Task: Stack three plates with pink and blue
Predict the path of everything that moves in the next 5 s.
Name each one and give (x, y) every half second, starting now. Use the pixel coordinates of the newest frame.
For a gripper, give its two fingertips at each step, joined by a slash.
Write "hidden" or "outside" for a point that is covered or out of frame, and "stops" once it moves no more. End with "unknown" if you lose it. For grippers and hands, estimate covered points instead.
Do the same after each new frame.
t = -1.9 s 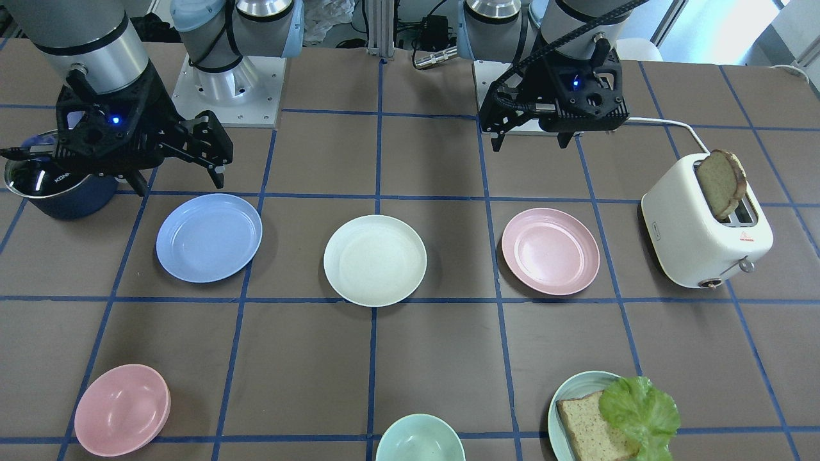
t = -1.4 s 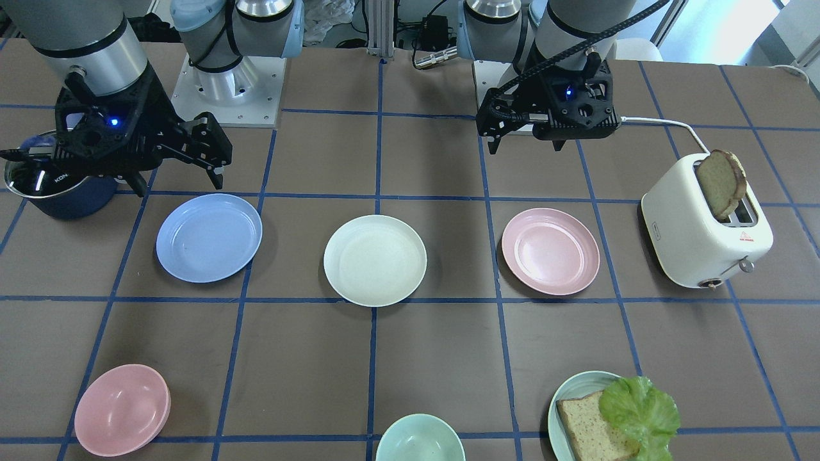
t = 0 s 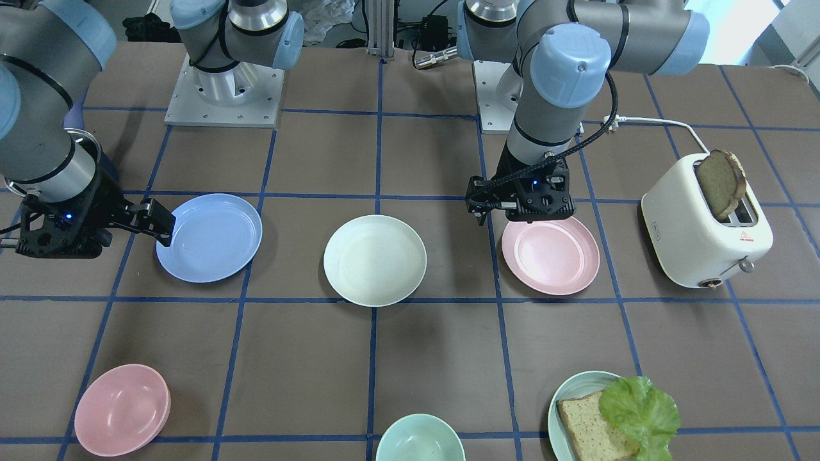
pink plate: (551, 251) (551, 251) (551, 251) (551, 251) (551, 251) (551, 251) (551, 251) (555, 257) (560, 264) (568, 262) (532, 262)
robot's left gripper: (530, 216)/(482, 219) (522, 243)/(492, 245) (523, 259)/(501, 262) (522, 264)/(504, 267) (524, 265)/(507, 268) (520, 267)/(507, 270) (518, 268)/(509, 270) (517, 268)/(508, 271) (514, 269)/(513, 270) stops
robot's right gripper: (171, 242)/(115, 242) (169, 246)/(120, 247) (181, 234)/(138, 233) (189, 229)/(148, 227) (190, 228)/(149, 227) (191, 229)/(150, 227) (186, 231)/(161, 230) (179, 231)/(170, 231) (177, 231)/(172, 231) (174, 230)/(169, 230) (169, 227)/(165, 227)

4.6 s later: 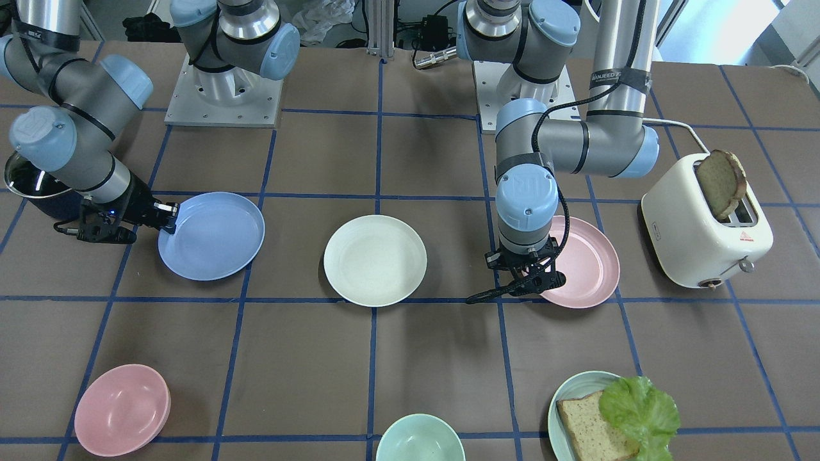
blue plate: (211, 236) (205, 236) (200, 237) (194, 238) (190, 237) stops
pink plate: (569, 261) (527, 263) (485, 264) (442, 265) (421, 260) (400, 254) (380, 249) (377, 252) stops
robot's left gripper: (523, 267)/(522, 268) (513, 267)/(512, 268) (464, 270)/(462, 270) (394, 274)/(392, 275) (342, 276)/(340, 276) (335, 258)/(334, 259) (331, 261)/(330, 261) (330, 266)/(328, 267) (330, 268)/(328, 269) (330, 270)/(328, 271) (337, 268)/(326, 272)
robot's right gripper: (174, 230)/(169, 230) (168, 226)/(164, 226) (162, 226)/(158, 226) (149, 227)/(146, 227) (143, 228)/(140, 227) stops

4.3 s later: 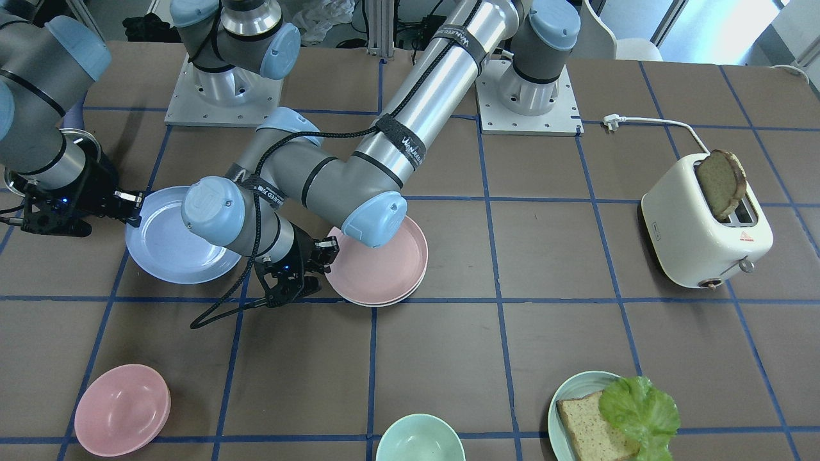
blue plate: (184, 234) (186, 235) (187, 236) (188, 237) (243, 245) (300, 254) (338, 259) (355, 259) (372, 260) stops
robot's left gripper: (329, 270)/(328, 270) (332, 270)/(330, 271) (342, 260)/(312, 273) (348, 242)/(299, 260) (379, 230)/(320, 246) (435, 224)/(371, 242) (490, 220)/(423, 233) (532, 187)/(467, 198) (539, 146)/(477, 155) (544, 142)/(484, 150) (566, 142)/(504, 151)
robot's right gripper: (139, 223)/(136, 223) (139, 223)/(136, 223) (139, 223)/(136, 223) (150, 227)/(147, 227) (192, 234)/(189, 233) (251, 234)/(248, 234) (318, 243)/(315, 242) (335, 241)/(332, 241) (333, 240)/(331, 240) (327, 238)/(324, 237) (330, 242)/(317, 238)

